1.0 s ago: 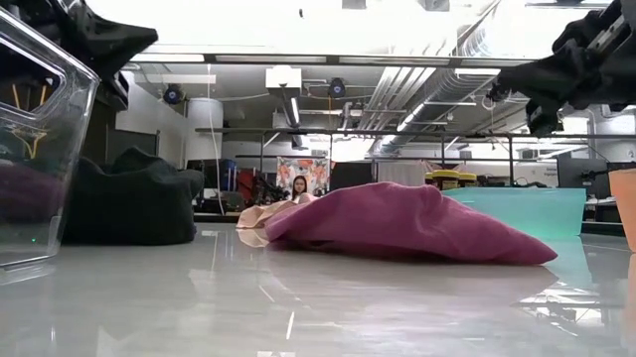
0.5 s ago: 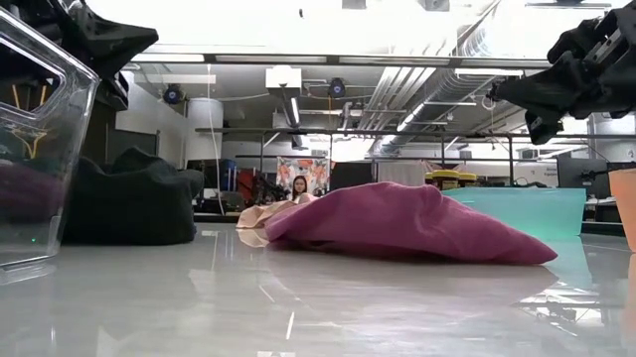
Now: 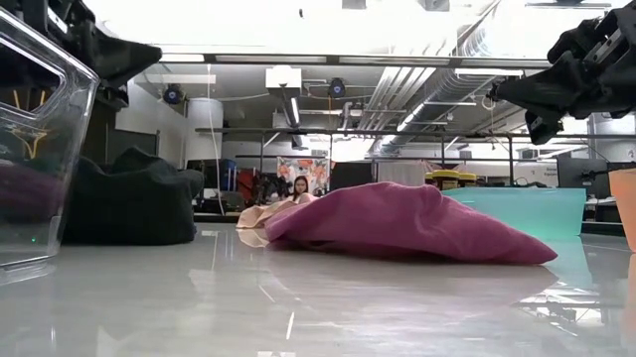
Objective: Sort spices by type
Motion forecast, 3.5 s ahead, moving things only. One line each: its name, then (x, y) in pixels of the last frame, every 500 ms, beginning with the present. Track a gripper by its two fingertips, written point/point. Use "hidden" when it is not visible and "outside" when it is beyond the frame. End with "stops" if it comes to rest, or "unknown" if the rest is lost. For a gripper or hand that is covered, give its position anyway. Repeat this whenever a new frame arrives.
robot's left gripper: (163, 55)/(163, 55) (164, 76)/(164, 76) stops

